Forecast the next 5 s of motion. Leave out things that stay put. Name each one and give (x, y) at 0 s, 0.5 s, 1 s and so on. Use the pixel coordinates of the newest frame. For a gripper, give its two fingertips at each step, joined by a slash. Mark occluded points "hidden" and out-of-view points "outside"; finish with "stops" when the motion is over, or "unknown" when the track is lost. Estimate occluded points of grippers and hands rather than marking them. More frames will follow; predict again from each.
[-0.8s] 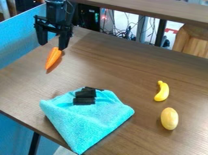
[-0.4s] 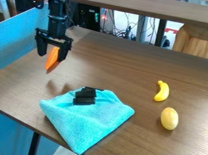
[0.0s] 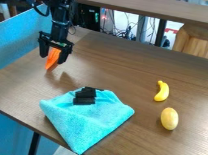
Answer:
orange toy carrot: (54, 57) (57, 56) (58, 57) (58, 53) (84, 58) (109, 68) (113, 72) (116, 74) (120, 78) stops
black robot gripper: (44, 57)/(60, 63) (47, 58)/(63, 64) (50, 59)/(61, 64) (50, 55)/(60, 59) (75, 60)/(84, 65) (101, 68)/(109, 74) (105, 72)/(112, 79) (108, 75)/(116, 81) (110, 79)/(119, 87) (113, 76)/(125, 86) (119, 71)/(133, 84)

